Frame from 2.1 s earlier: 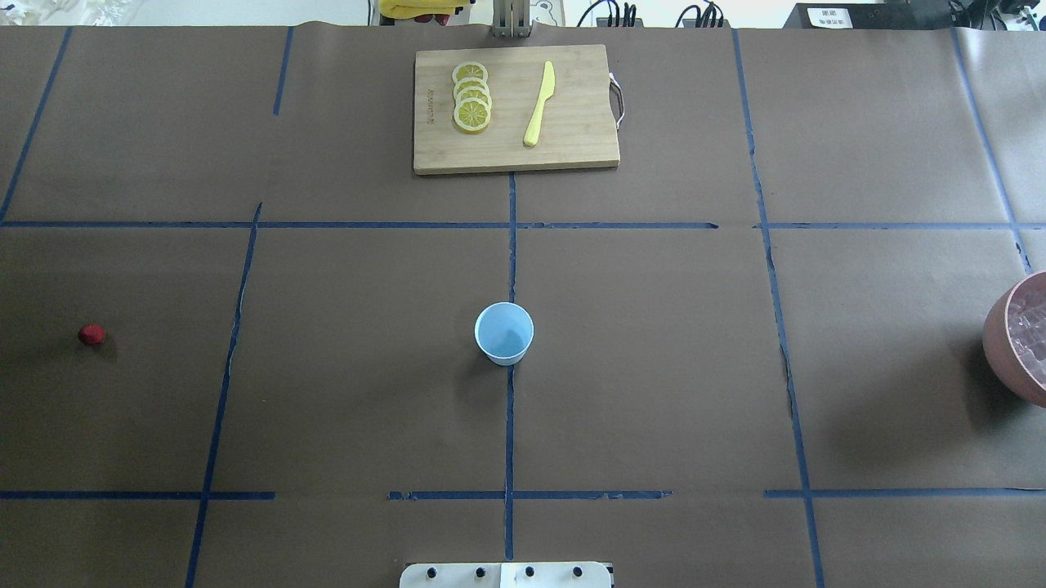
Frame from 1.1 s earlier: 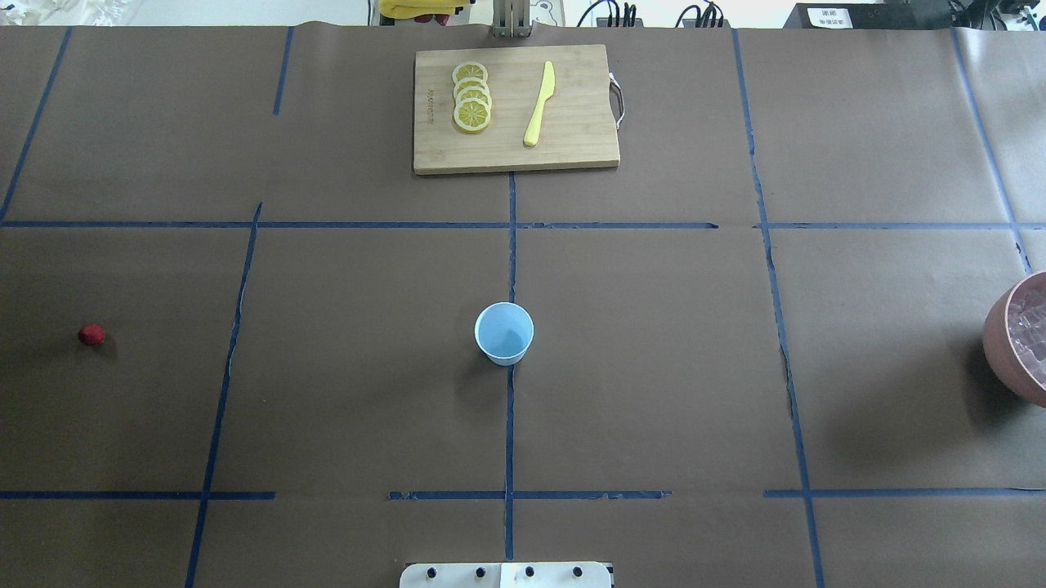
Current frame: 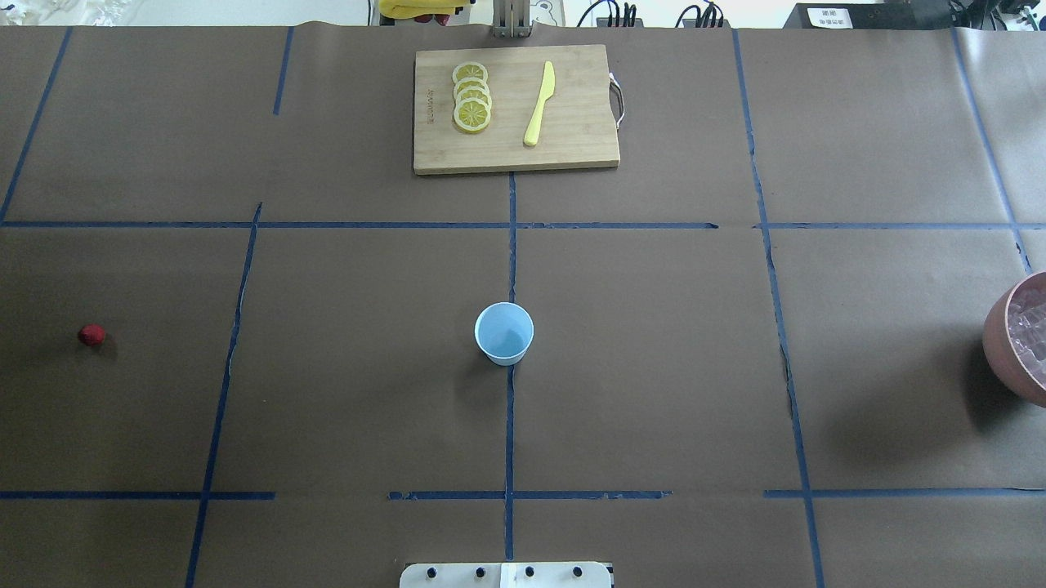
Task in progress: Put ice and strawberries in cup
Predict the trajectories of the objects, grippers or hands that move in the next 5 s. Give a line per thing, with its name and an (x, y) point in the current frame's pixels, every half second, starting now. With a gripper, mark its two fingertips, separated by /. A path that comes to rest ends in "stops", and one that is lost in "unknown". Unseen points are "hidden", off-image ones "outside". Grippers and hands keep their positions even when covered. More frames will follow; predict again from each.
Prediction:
clear ice cube: hidden hidden hidden hidden hidden hidden (1005, 238) (854, 226) hidden hidden hidden
right gripper: outside outside outside outside outside outside (1009, 248)/(1004, 237) (858, 237)/(853, 223) (716, 256)/(712, 240) (621, 289)/(619, 275) (526, 322)/(525, 309)

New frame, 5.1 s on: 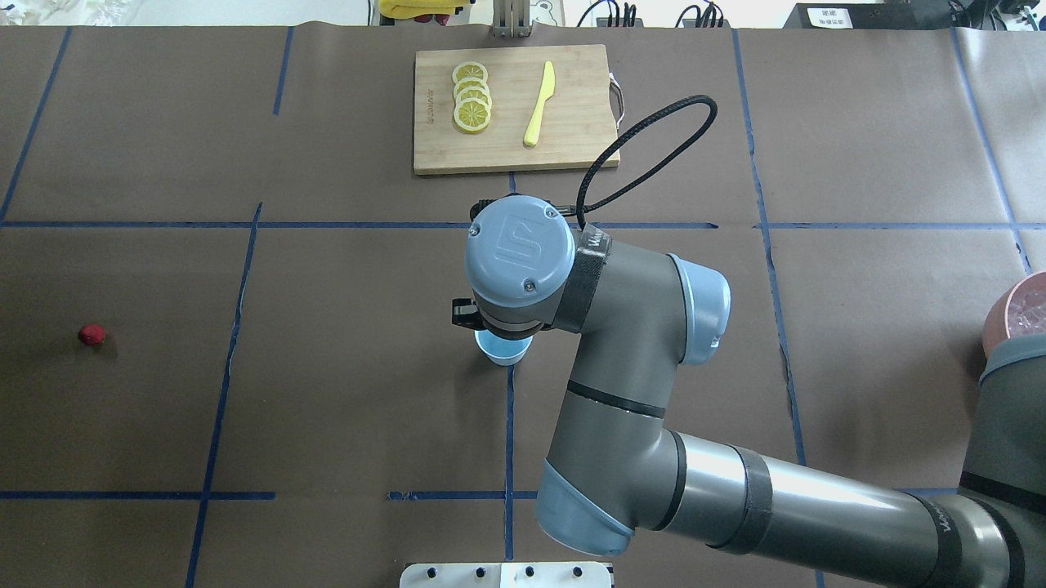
right gripper: (503, 330)/(503, 317) (503, 334)/(503, 319) (502, 334)/(502, 315) (537, 305)/(534, 286) (652, 277)/(646, 261) (843, 285)/(834, 273) (985, 313)/(975, 303) (1040, 345)/(1033, 336) outside outside outside

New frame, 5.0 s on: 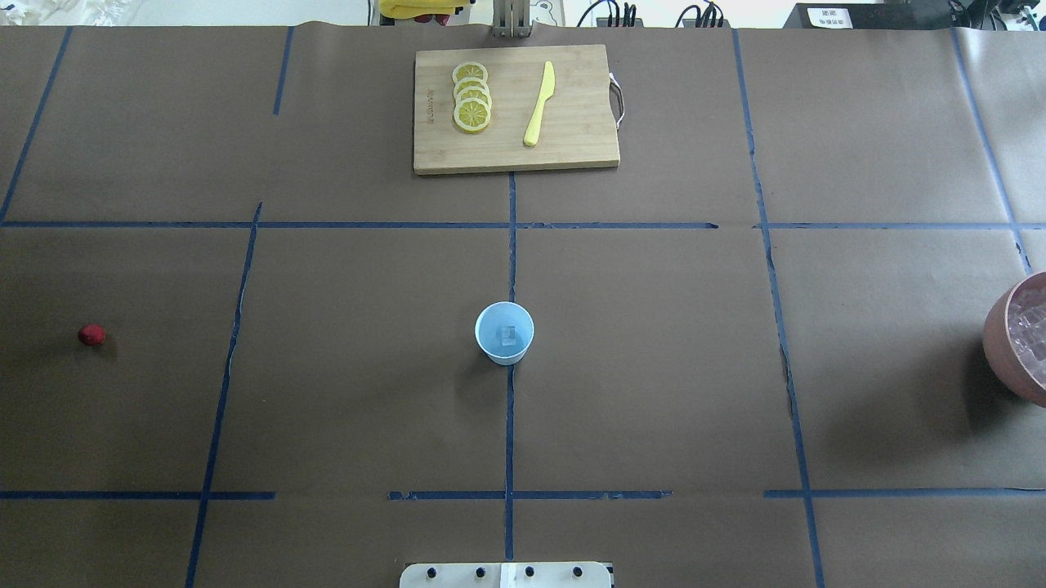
clear ice cube: hidden hidden hidden hidden hidden hidden (931, 278) (754, 279) (613, 299) (520, 328) (507, 333)
right gripper: outside outside outside outside outside outside (929, 283)/(922, 271) (750, 282)/(751, 269) (608, 302)/(614, 290) (515, 330)/(522, 318) (503, 335)/(510, 323)

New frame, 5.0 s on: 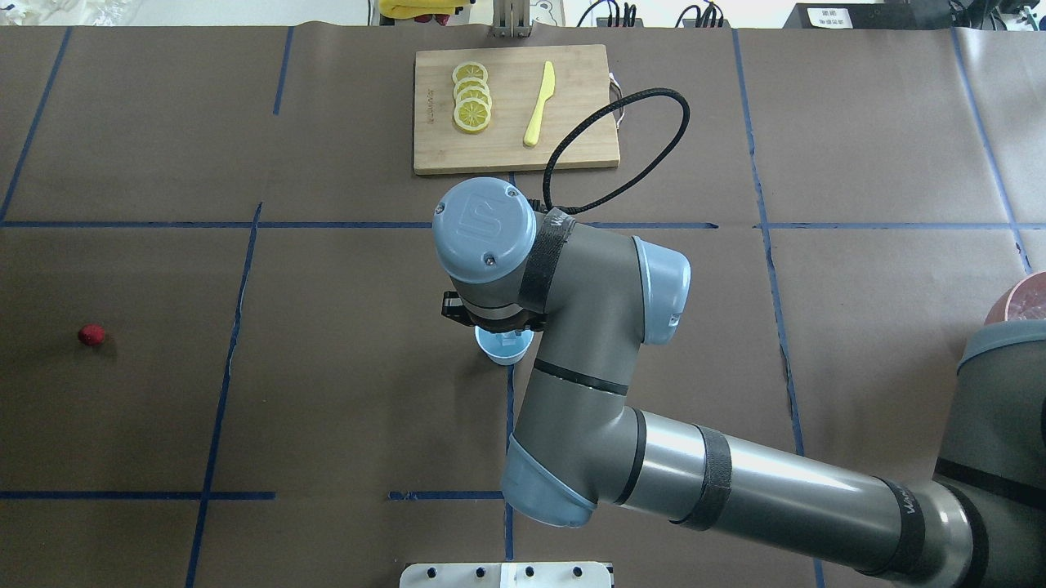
right gripper: (503, 335)/(510, 323) (502, 334)/(509, 316) (505, 311)/(511, 293) (583, 268)/(578, 252) (732, 248)/(722, 230) (935, 272)/(925, 259) (1031, 320)/(1023, 310) outside outside outside outside

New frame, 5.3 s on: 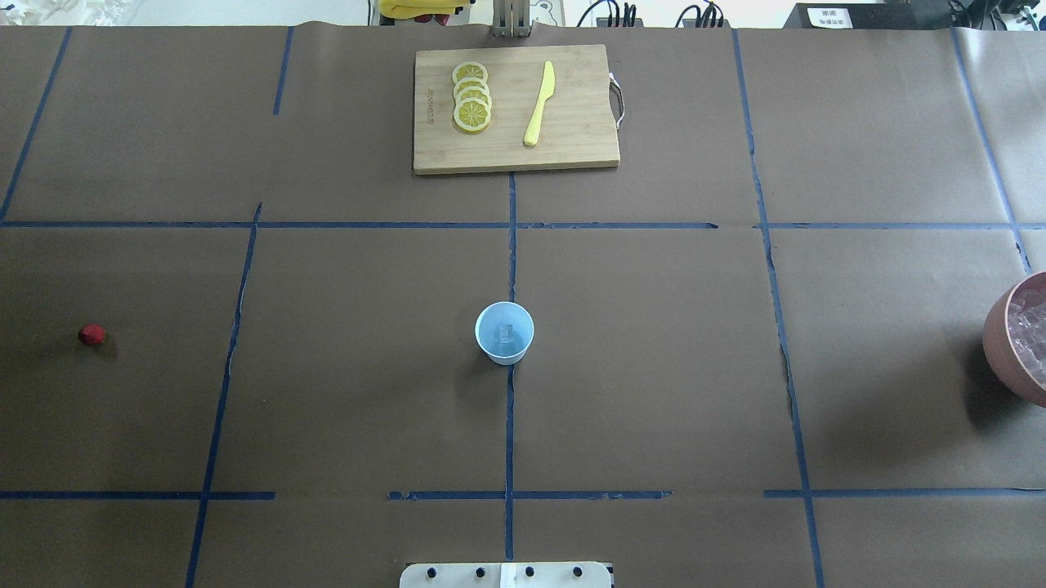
clear ice cube: hidden (1033, 299) (958, 260) (793, 236) (641, 253) (513, 297) hidden hidden (515, 341) stops
right gripper: outside (1031, 305)/(1036, 294) (961, 273)/(959, 260) (797, 247)/(792, 233) (639, 260)/(642, 247) (511, 303)/(515, 290) (504, 329)/(507, 316) (503, 337)/(507, 323) (502, 338)/(507, 317) (596, 267)/(595, 247) (693, 194)/(685, 175)

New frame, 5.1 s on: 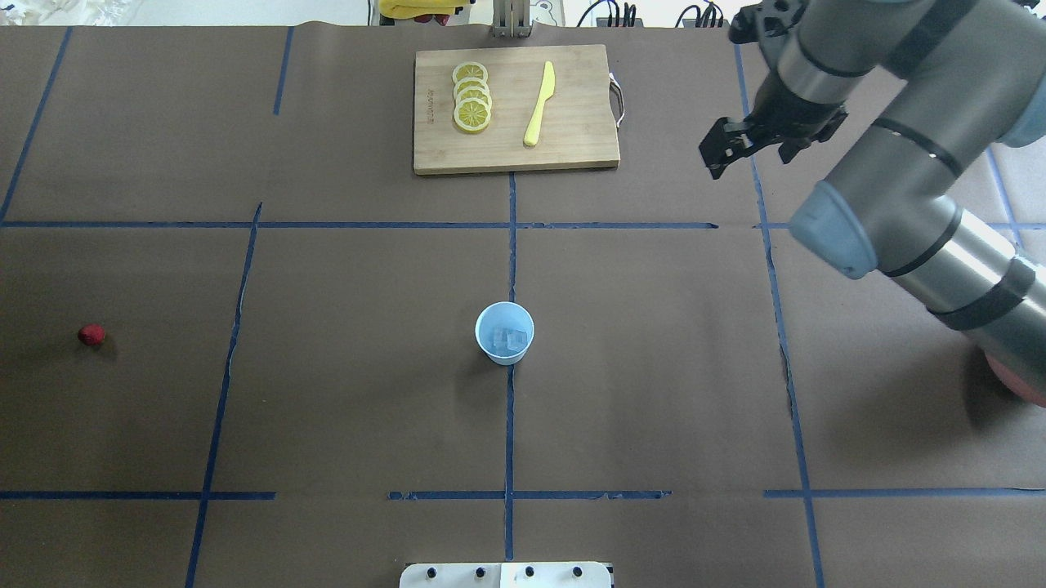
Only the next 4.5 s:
red strawberry: (92, 335) (92, 335) (92, 335) (92, 335) (92, 335) (92, 335) (92, 335) (92, 335) (92, 335) (113, 316)
right gripper: (716, 176)/(706, 158) (914, 176)/(904, 163) outside outside outside outside outside outside outside outside
left gripper: outside outside outside outside outside (95, 309)/(98, 294) (96, 317)/(99, 303) (97, 329)/(101, 315) (98, 341)/(103, 326) (115, 324)/(120, 309)

